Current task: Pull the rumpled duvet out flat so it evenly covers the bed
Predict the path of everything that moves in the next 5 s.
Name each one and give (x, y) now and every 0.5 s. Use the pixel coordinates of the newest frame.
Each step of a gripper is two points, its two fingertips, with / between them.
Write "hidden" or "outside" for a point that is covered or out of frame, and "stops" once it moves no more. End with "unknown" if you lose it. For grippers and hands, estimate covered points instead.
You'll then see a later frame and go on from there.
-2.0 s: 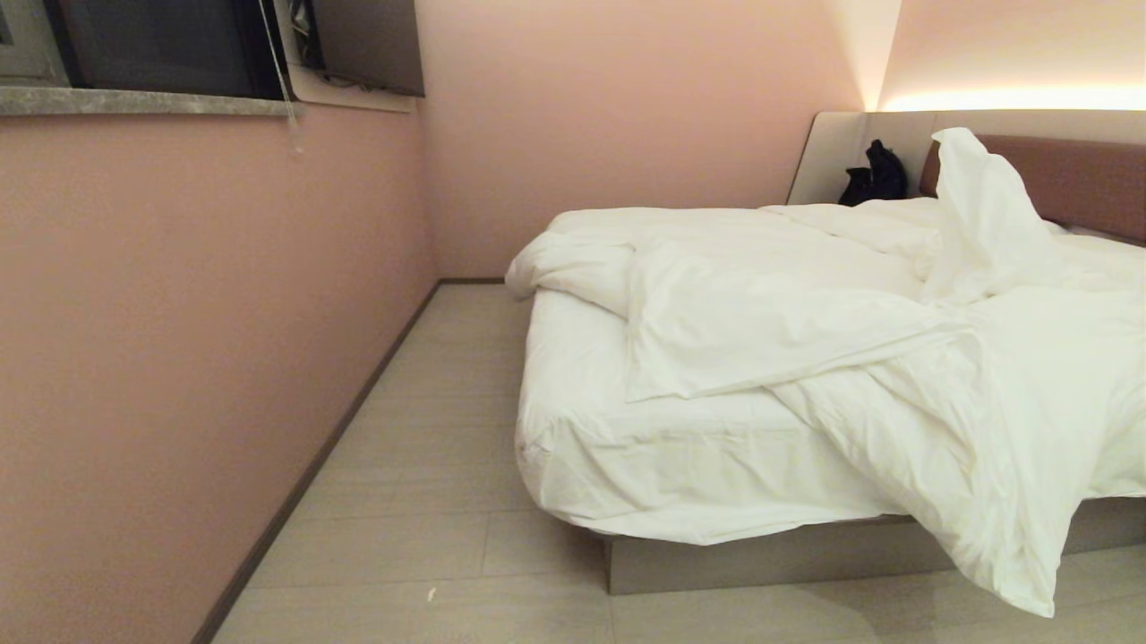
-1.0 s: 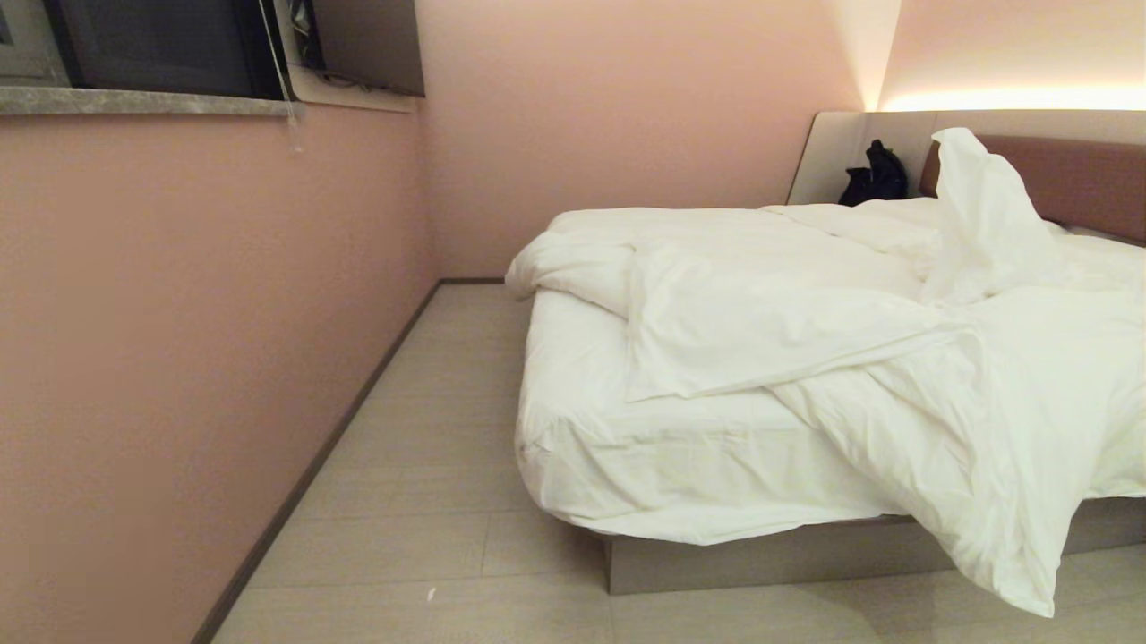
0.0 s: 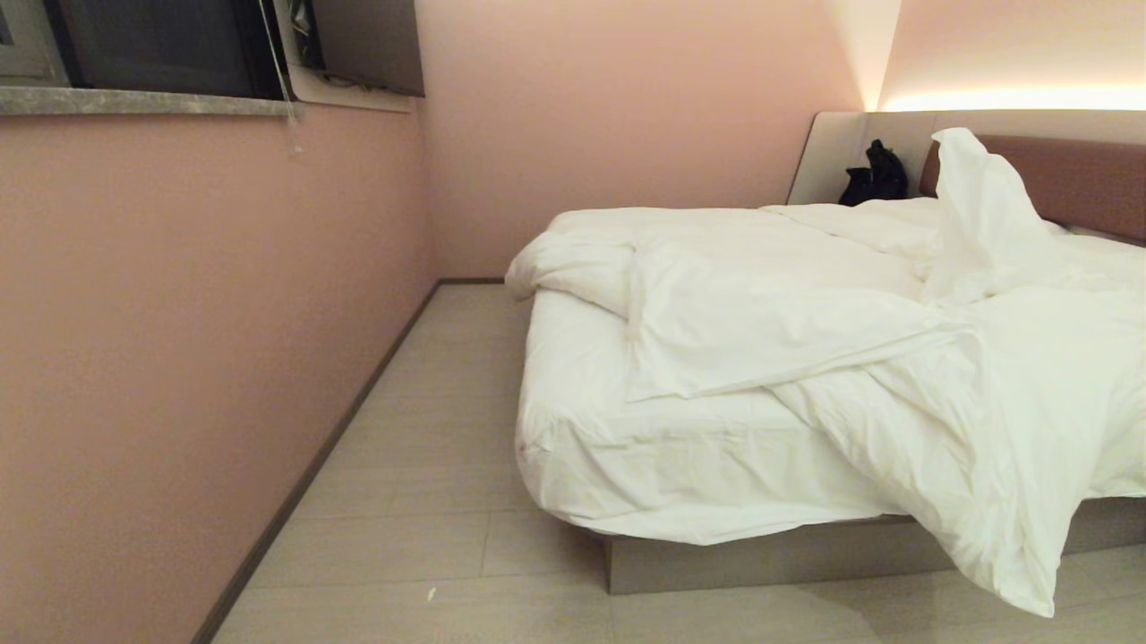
white duvet: (886, 329) (890, 339) (894, 357) (895, 361) (895, 361) (894, 361) (893, 361) (886, 362) (869, 363) (850, 365) (844, 365)

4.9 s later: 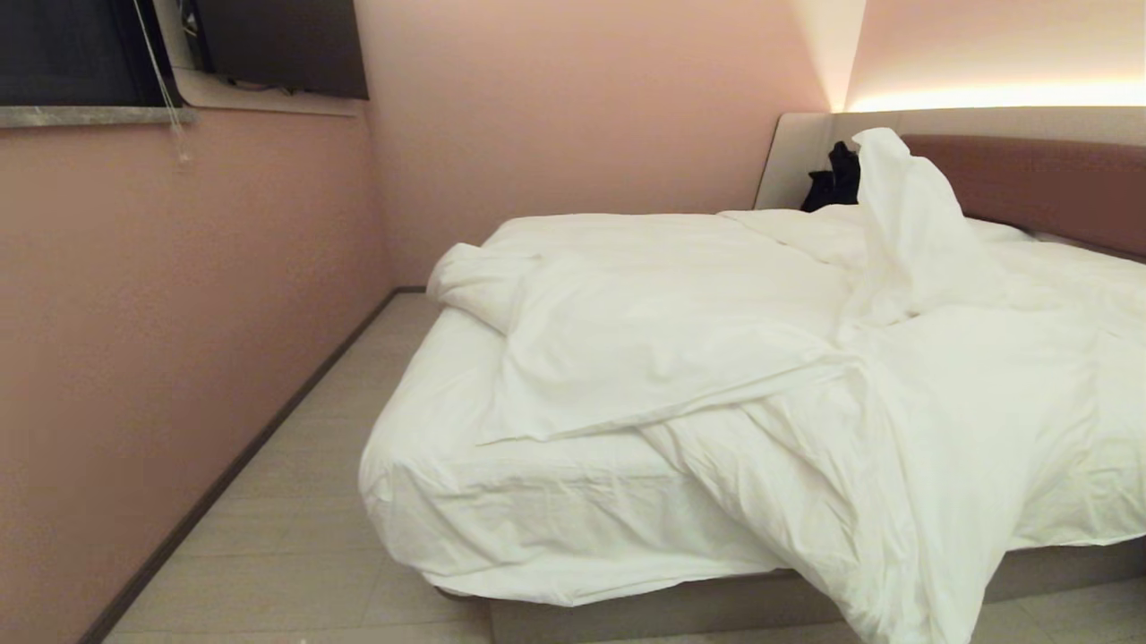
white duvet: (843, 365) (844, 365) (845, 365) (848, 375) (843, 393) stops
robot's left gripper: outside outside outside outside outside outside outside outside outside (137, 481)/(139, 481) (346, 411)/(347, 411)

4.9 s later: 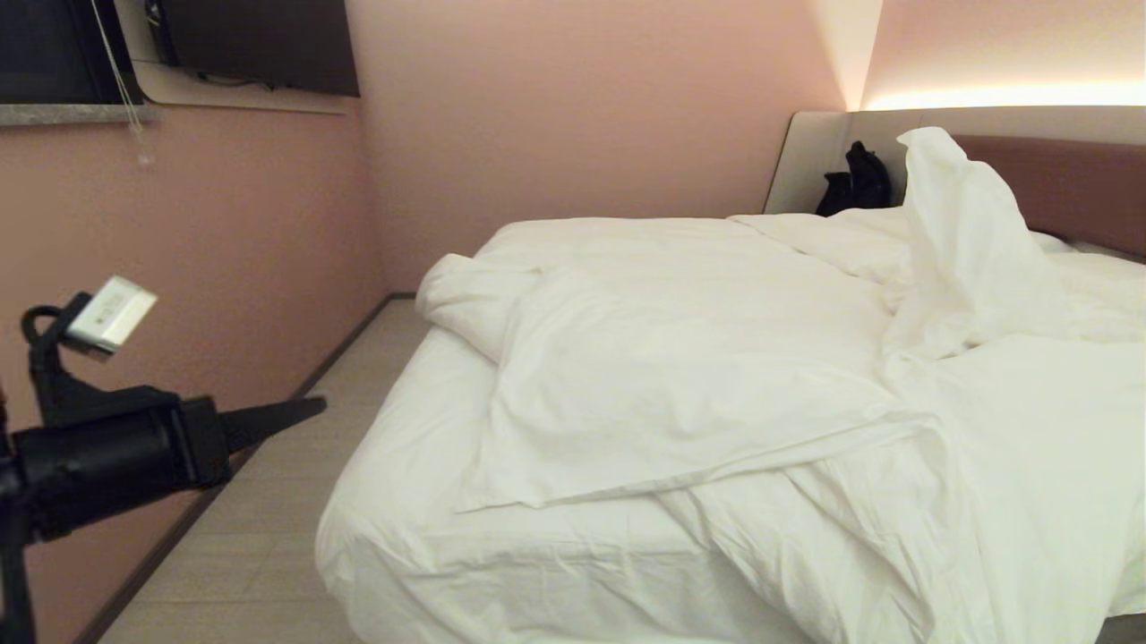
robot's left gripper: (331, 413)/(333, 413) (412, 417)/(413, 417) (460, 437)/(461, 437) (471, 432)/(472, 432) (478, 429)/(497, 431) (477, 425)/(510, 427) (484, 421)/(521, 425) (487, 421)/(526, 425) (506, 423)/(545, 429) (524, 433)/(565, 443) (533, 436)/(567, 446)

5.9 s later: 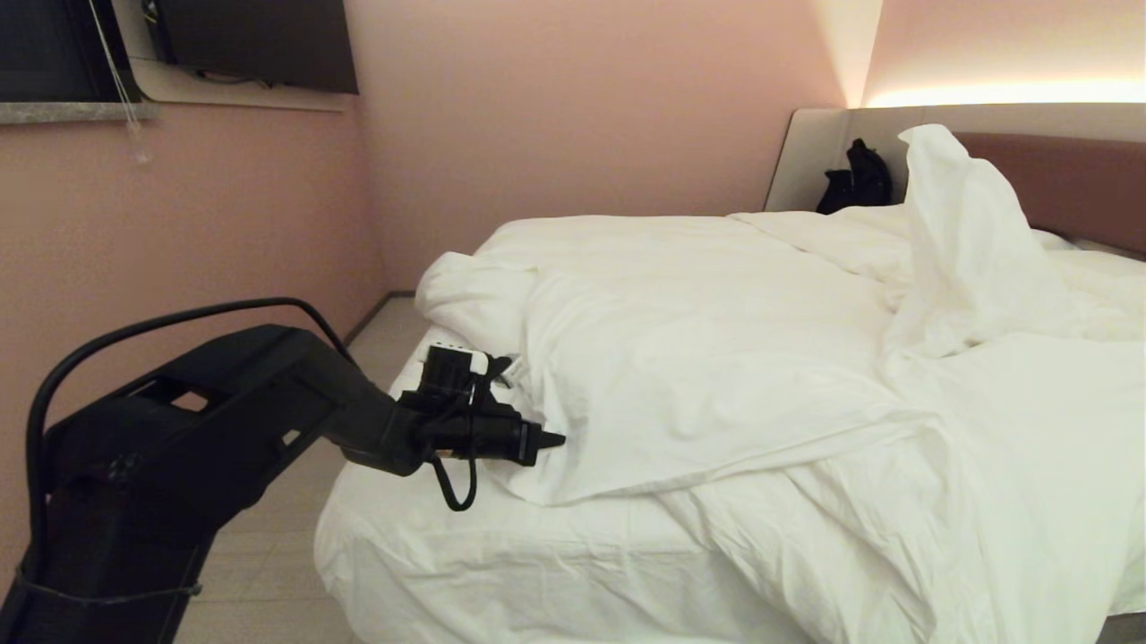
white duvet: (843, 397) (838, 397) (833, 397) (819, 400) (800, 405) (780, 409) (752, 420) (724, 429) (706, 437) (689, 445) (683, 447)
robot's left gripper: (571, 447)/(572, 448) (554, 446)/(555, 447) (508, 440)/(509, 440) (426, 434)/(428, 434) (384, 445)/(386, 445) (324, 460)/(326, 460) (262, 488)/(265, 487) (182, 497)/(185, 496) (126, 511)/(130, 510) (68, 549)/(72, 548) (10, 573)/(14, 572)

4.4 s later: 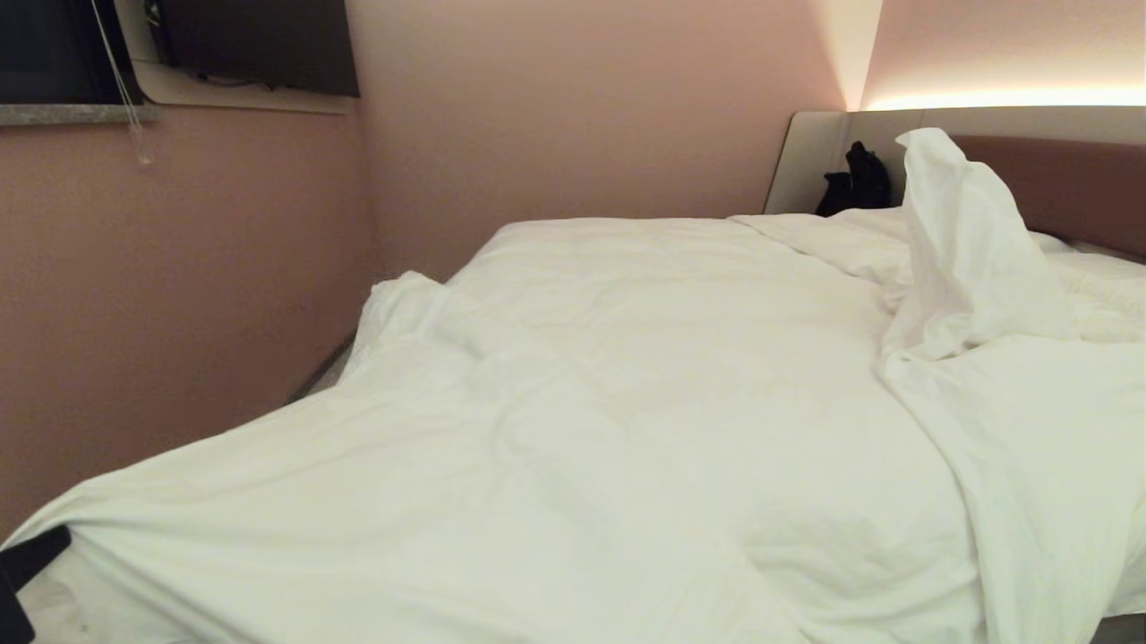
white duvet: (693, 444) (683, 447) (683, 447) (684, 447) (683, 447) (681, 446) (682, 445) (686, 445) (710, 442) (738, 438) (738, 438)
robot's left gripper: (78, 532)/(82, 531) (18, 569)/(22, 568) outside outside outside stops

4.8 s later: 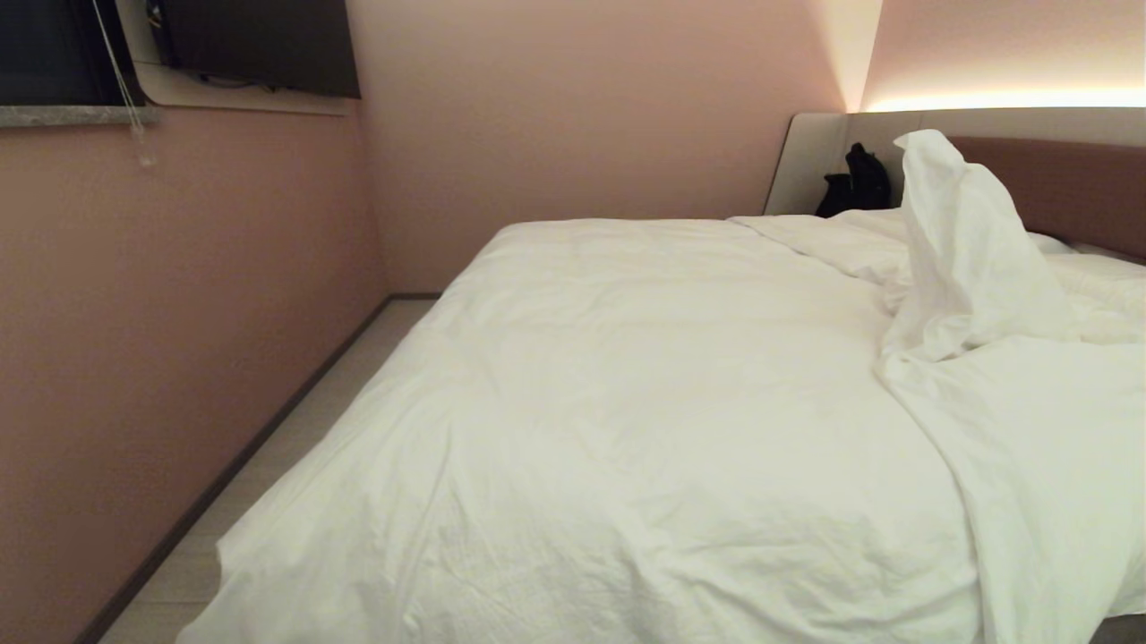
robot's left gripper: outside outside outside/(36, 492) outside/(20, 489) outside outside outside outside outside outside outside

